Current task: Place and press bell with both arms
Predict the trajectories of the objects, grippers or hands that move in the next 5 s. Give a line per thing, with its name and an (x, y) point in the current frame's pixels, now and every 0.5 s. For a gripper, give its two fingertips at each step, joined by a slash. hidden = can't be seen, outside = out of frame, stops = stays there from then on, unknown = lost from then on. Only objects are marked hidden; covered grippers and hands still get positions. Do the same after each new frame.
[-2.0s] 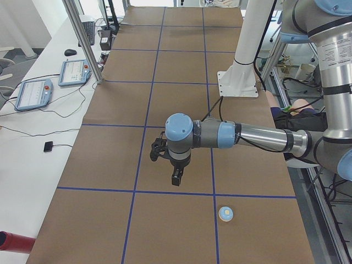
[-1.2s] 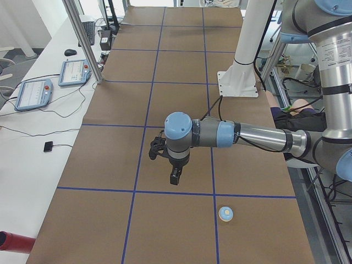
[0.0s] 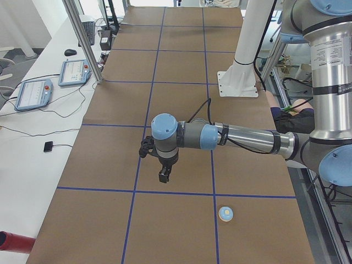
small blue bell with cream button: (225, 214) (225, 214) (225, 214) (225, 214) (225, 214) (225, 214) (225, 214) (223, 209) (216, 193) (209, 178) (198, 157)
right gripper: (163, 183)/(165, 180) (182, 201)/(184, 197) (201, 219)/(203, 215) (213, 227)/(215, 221) (217, 226)/(219, 219) (220, 225)/(223, 217) (220, 224)/(222, 217) (217, 218)/(219, 212) (209, 202)/(212, 197) (202, 187)/(205, 182) (192, 164)/(194, 160)

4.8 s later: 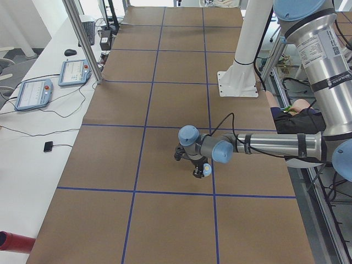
small blue bell with cream button: (205, 169) (189, 140) (173, 110) (158, 83) stops
right gripper: (198, 178)/(201, 173) (184, 147)/(185, 143) (169, 116)/(169, 113) (156, 88)/(155, 85) (157, 86)/(155, 83) (158, 84)/(156, 81) (151, 86)/(149, 83) (143, 88)/(141, 86) (135, 100)/(133, 97) (131, 121)/(129, 118) (140, 146)/(139, 144)

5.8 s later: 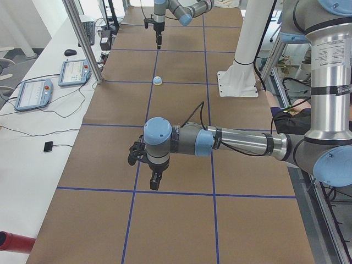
left gripper: (158, 49)/(159, 49) (157, 58)/(159, 58) (157, 67)/(158, 67) (156, 75)/(157, 75) (157, 76)/(158, 76) (157, 77)/(158, 77) (157, 77)/(158, 77) (154, 75)/(156, 75) (148, 62)/(149, 62) (144, 55)/(145, 55) outside

